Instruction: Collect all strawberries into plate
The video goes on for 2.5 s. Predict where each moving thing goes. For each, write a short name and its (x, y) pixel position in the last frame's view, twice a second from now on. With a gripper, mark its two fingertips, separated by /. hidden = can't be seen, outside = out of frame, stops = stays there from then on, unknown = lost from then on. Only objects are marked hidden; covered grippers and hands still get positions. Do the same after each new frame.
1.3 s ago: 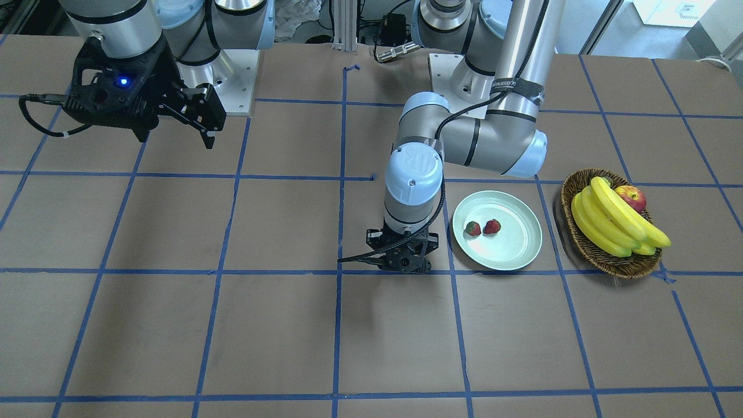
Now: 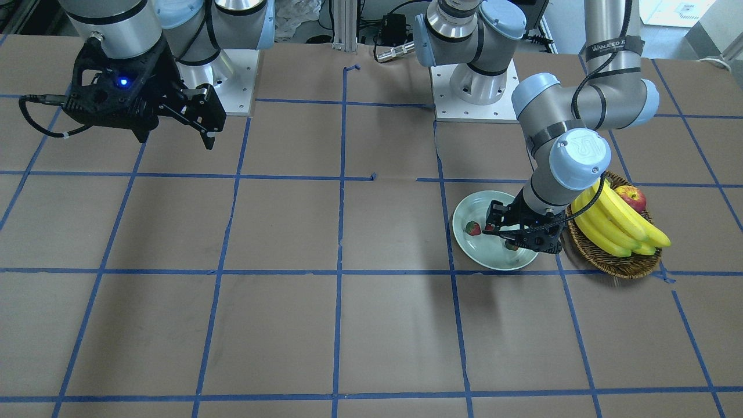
robot's left gripper: (527, 235)/(500, 230) (540, 229)/(494, 224) (514, 198)/(458, 196) (500, 171)/(443, 169) (500, 158)/(444, 155) (503, 149)/(448, 147)

